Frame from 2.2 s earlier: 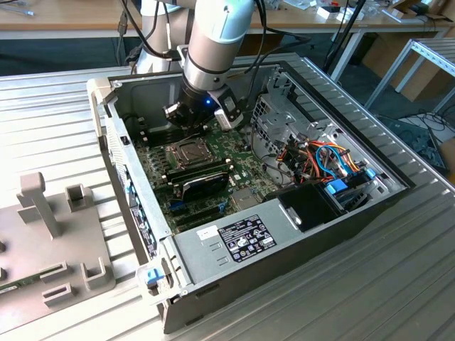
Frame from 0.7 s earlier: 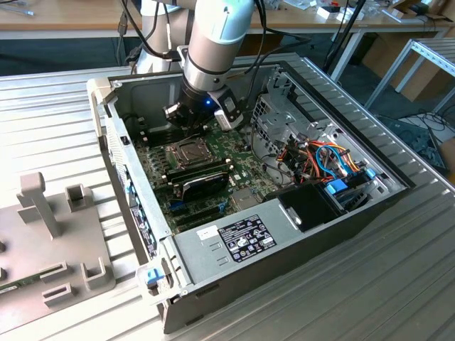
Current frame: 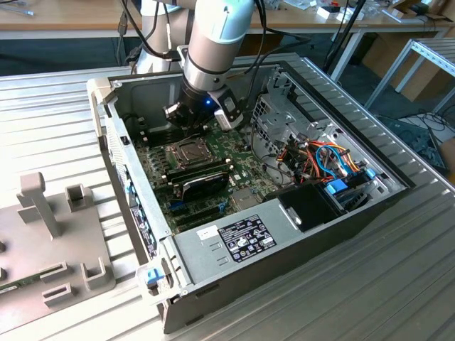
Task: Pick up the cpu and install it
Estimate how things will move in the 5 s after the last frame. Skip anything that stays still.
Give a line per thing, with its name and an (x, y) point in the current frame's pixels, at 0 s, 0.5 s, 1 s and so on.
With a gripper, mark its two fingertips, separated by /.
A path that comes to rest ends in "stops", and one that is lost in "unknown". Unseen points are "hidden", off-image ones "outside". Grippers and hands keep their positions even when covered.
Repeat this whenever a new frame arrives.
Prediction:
gripper: (189, 130)/(189, 130) (189, 129)/(189, 129) (189, 127)/(188, 127) (189, 126)/(188, 126) (188, 126)/(188, 126) (186, 126)/(186, 126) (182, 127)/(182, 127) (179, 128)/(179, 128) (179, 128)/(178, 129) stops

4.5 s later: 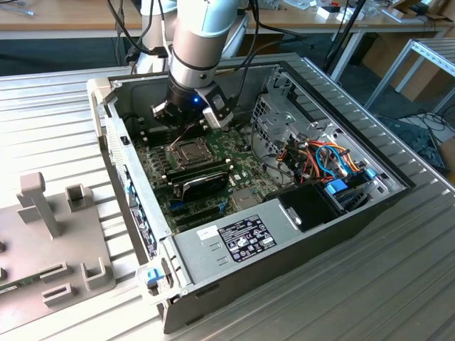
gripper: (179, 130)/(179, 130) (180, 131)/(180, 131) (181, 134)/(181, 134) (183, 136)/(183, 136) stops

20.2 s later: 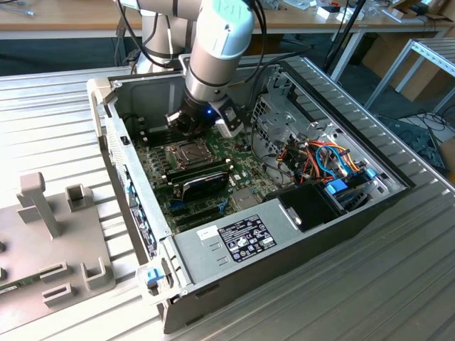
gripper: (191, 136)/(191, 136) (191, 135)/(191, 135) (191, 135)/(191, 135) (191, 134)/(191, 135) (191, 134)/(191, 134) (191, 132)/(191, 132) (192, 130)/(191, 130) (192, 128)/(192, 128) (195, 135)/(195, 135) (198, 141)/(198, 141) (201, 145)/(200, 145)

